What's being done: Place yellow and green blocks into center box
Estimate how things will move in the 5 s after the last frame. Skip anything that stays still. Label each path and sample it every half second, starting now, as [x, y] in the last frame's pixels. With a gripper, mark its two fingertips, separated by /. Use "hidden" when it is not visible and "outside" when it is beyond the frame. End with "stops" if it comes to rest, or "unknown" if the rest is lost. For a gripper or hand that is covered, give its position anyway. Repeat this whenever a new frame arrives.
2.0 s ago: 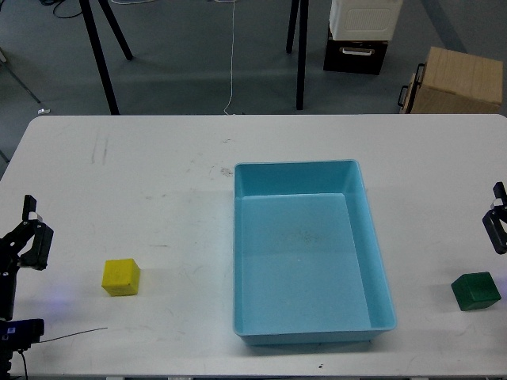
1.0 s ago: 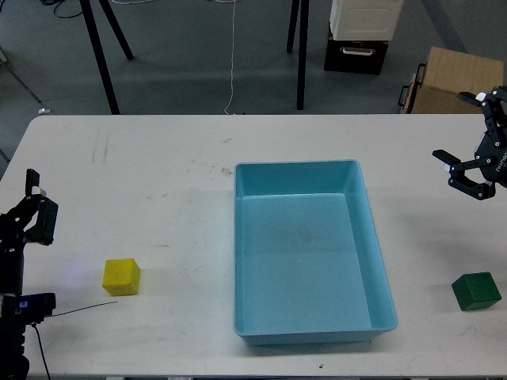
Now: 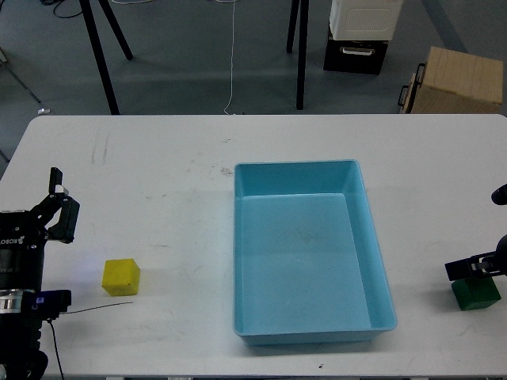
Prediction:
green cube: [476, 291] [476, 291] [471, 277] [411, 192] [378, 207] [345, 221] [337, 225] stops
robot's left gripper: outside/[59, 171] outside/[60, 175] outside/[62, 174] [16, 175]/[78, 174] [24, 175]/[87, 176] [25, 168]/[87, 169] [30, 161]/[92, 163] [51, 159]/[112, 163] [48, 151]/[110, 155] [46, 143]/[110, 147] outside/[23, 133]
robot's right gripper: [449, 271]/[498, 264] [451, 295]/[499, 288] [475, 277]/[475, 277] [410, 171]/[410, 171] [304, 211]/[350, 205] [333, 147]/[380, 155] outside/[425, 41] outside outside outside outside

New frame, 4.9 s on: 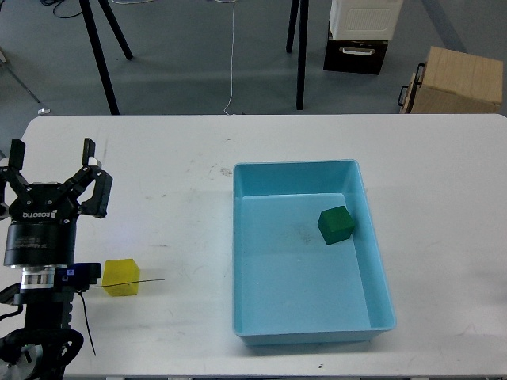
yellow cube: [121, 277] [121, 277] [121, 277] [121, 277] [121, 277] [121, 277] [121, 277] [116, 278] [110, 276] [176, 227] [267, 227]
robot's left gripper: outside/[66, 140] outside [77, 19]/[108, 82] [197, 152]/[166, 159] [175, 238]/[138, 227] [153, 245]/[116, 240] [141, 259]/[105, 251] [133, 269]/[97, 260] [119, 275]/[106, 271] [135, 227]/[135, 227] [271, 217]/[268, 215]

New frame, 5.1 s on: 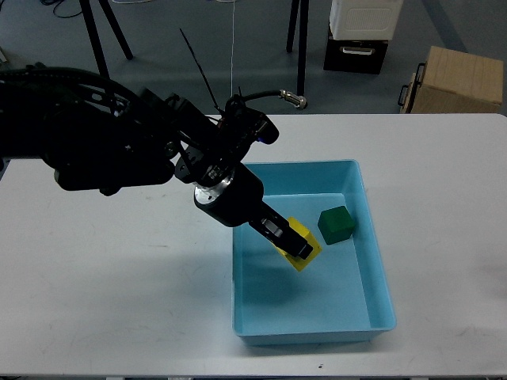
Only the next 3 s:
yellow cube: [297, 244] [311, 297] [316, 315] stops
robot's left gripper: [303, 244]/[288, 232] [326, 251]/[295, 232] outside/[340, 38] outside outside/[37, 4] outside/[11, 191] outside/[50, 254]

